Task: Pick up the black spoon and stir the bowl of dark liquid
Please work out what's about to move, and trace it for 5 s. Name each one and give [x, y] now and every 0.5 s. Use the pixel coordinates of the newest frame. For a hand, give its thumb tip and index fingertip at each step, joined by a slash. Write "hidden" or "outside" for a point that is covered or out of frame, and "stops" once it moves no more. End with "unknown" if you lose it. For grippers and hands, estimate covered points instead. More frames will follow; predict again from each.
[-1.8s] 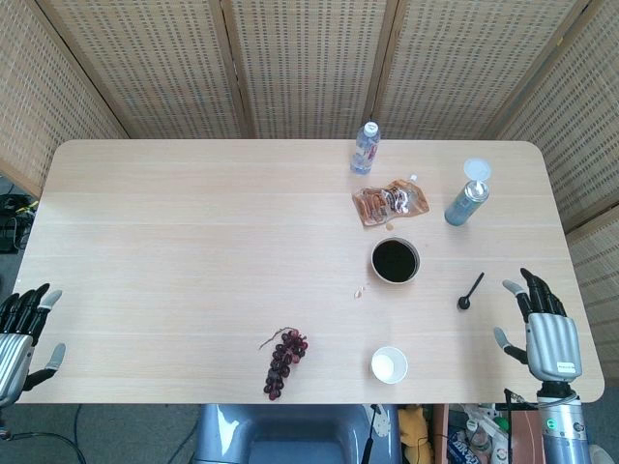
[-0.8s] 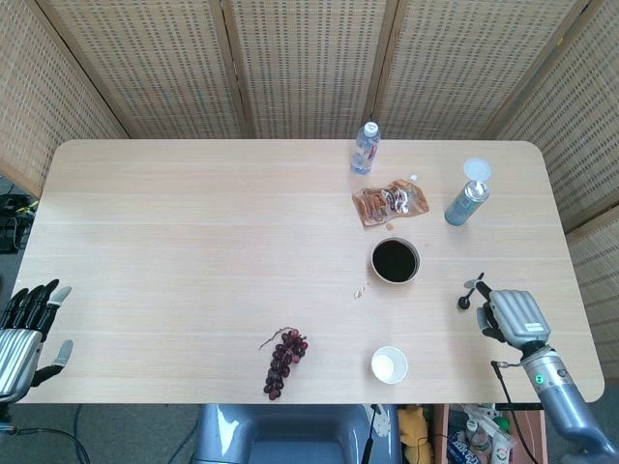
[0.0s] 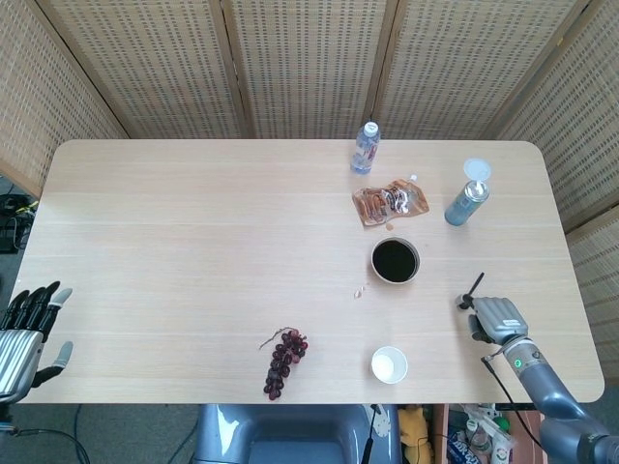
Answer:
black spoon: [470, 292] [470, 292] [469, 293] [470, 293] [472, 294] [472, 294] [470, 294] [462, 296] [449, 300] stops
right robot hand: [471, 317]/[458, 302] [475, 317]/[461, 304] [476, 319]/[463, 306] [480, 321]/[468, 307] [488, 313]/[475, 300] [489, 301]/[478, 288] [487, 299]/[475, 287] [479, 301]/[467, 289] [463, 313]/[451, 299] [454, 329]/[441, 313] [458, 334]/[444, 318]

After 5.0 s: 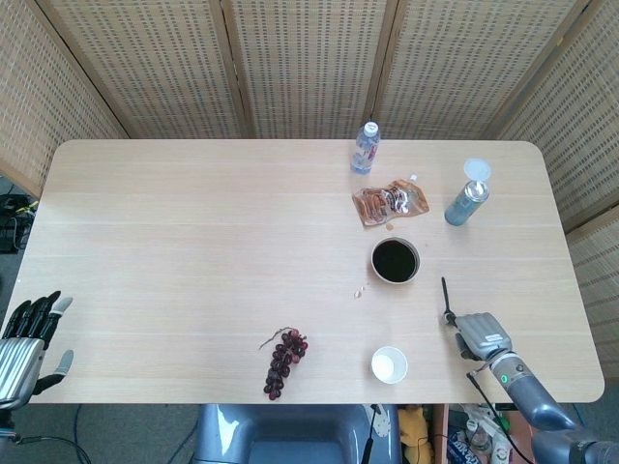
black spoon: [448, 302] [451, 300] [451, 300] [456, 307] [457, 309] [456, 309] [456, 309] [453, 312] [451, 320] stops
right robot hand: [458, 334]/[444, 318] [467, 334]/[453, 321] [469, 330]/[456, 317] [477, 330]/[464, 318] [482, 326]/[469, 314] [474, 316]/[462, 305] [464, 312]/[452, 301] [458, 315]/[446, 304] [457, 323]/[444, 312] [460, 325]/[451, 308] [458, 324]/[451, 303]

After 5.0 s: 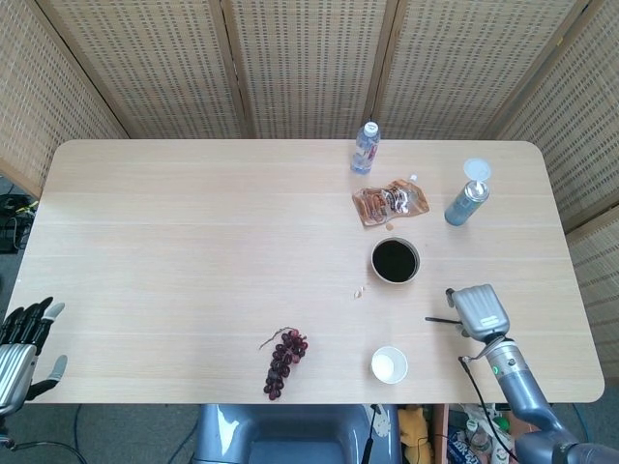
black spoon: [451, 322] [451, 322] [451, 322] [451, 322] [451, 322] [451, 322] [451, 320] [451, 314] [441, 306] [416, 290] [393, 261]
right robot hand: [458, 324]/[451, 303] [443, 322]/[438, 306] [438, 323]/[432, 310] [433, 323]/[428, 313] [433, 323]/[428, 314] [433, 323]/[429, 315] [435, 322]/[431, 315] [437, 319]/[433, 312] [427, 310]/[424, 305] [403, 292]/[399, 287] [380, 263]/[376, 258]

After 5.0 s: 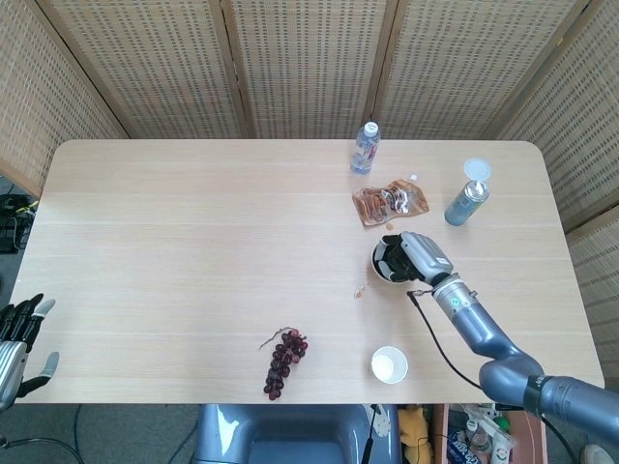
right robot hand: [380, 263]/[376, 258] [376, 254]/[373, 249] [377, 251]/[374, 247] [368, 257]/[365, 253] [376, 261]/[373, 257] [373, 261]/[370, 257] [371, 260]/[368, 256] [382, 257]/[379, 252] [375, 255]/[372, 251] [379, 263]/[376, 258] [380, 255]/[377, 251]

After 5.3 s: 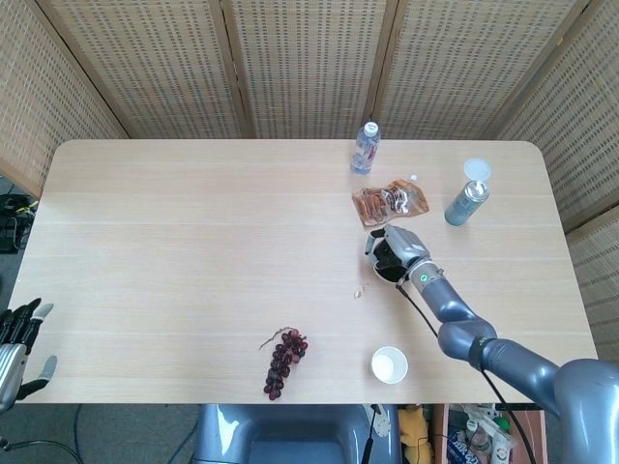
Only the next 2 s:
right robot hand: [370, 255]/[368, 251] [375, 264]/[372, 259] [384, 268]/[381, 259] [386, 276]/[385, 252] [404, 268]/[406, 241]

